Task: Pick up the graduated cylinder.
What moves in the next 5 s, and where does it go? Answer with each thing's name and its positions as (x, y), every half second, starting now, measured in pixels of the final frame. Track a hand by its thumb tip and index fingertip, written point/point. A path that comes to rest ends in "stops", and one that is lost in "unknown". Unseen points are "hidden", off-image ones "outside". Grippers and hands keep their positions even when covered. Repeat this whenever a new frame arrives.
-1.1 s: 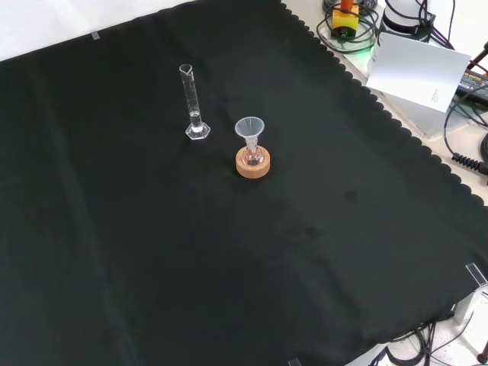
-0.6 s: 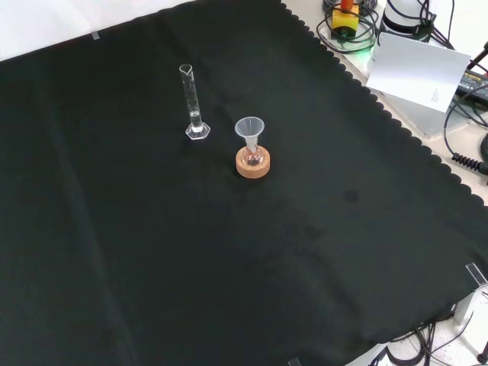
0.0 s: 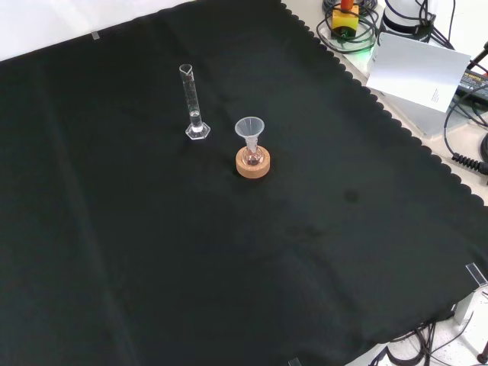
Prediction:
white and black robot hand: outside outside outside (208, 14)/(168, 4) (206, 32)/(163, 23) (201, 32)/(157, 21) (199, 31)/(153, 20) (209, 64)/(164, 58) (210, 75)/(165, 72) (209, 84)/(165, 81) (209, 90)/(167, 89)

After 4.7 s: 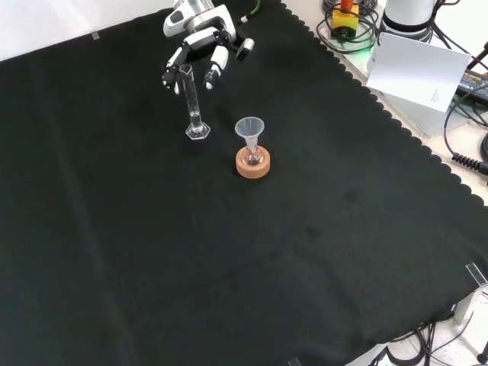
white and black robot hand: (209, 87)/(166, 85) (210, 92)/(168, 92) (211, 97)/(171, 98) (211, 101)/(174, 103) (209, 103)/(174, 105) (206, 104)/(174, 106) (204, 105)/(174, 106) (203, 104)/(173, 105) (203, 104)/(173, 106) (202, 104)/(179, 107) (203, 99)/(181, 100)

